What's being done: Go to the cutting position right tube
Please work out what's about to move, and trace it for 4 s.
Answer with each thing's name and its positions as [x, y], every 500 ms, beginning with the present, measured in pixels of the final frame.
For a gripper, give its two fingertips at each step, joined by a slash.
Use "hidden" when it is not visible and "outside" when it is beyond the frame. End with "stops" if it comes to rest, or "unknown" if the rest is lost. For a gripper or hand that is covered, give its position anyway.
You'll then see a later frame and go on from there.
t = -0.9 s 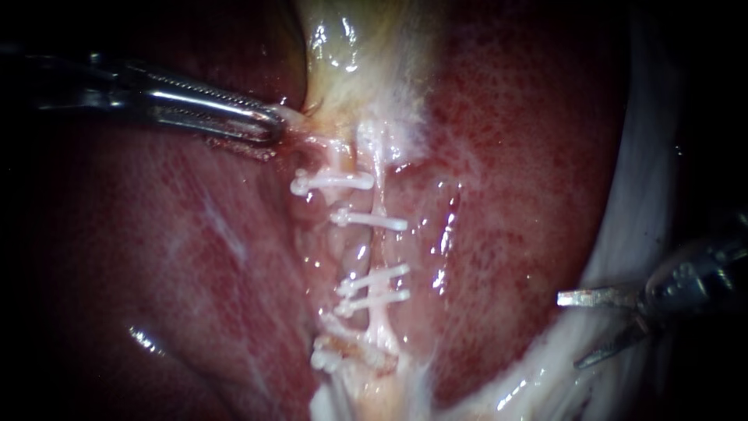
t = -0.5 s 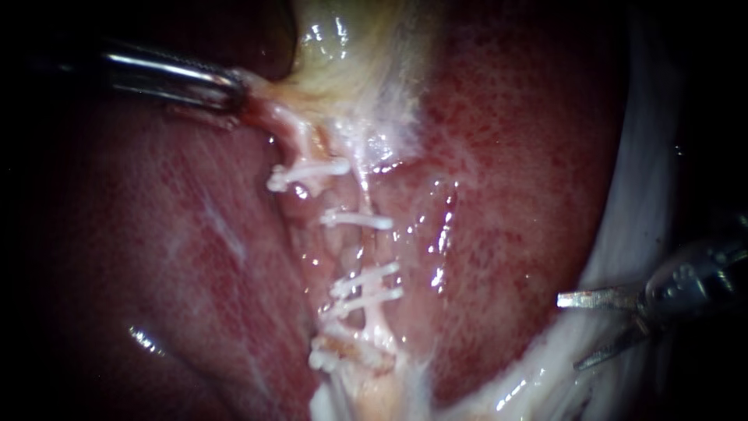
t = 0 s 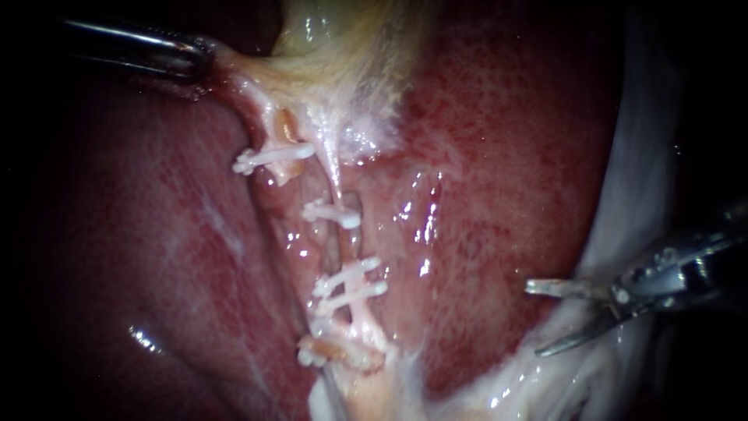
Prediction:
thin tissue tube with white clips: [349, 237] [349, 237] [349, 237] [347, 238] [338, 241] [333, 242] stops
right gripper: [526, 285]/[536, 353] [427, 254]/[437, 310] [374, 227]/[379, 272] [351, 236]/[347, 276] [335, 245]/[335, 282] [295, 241]/[307, 278] [255, 248]/[275, 287] [240, 254]/[262, 293] [240, 252]/[262, 291]

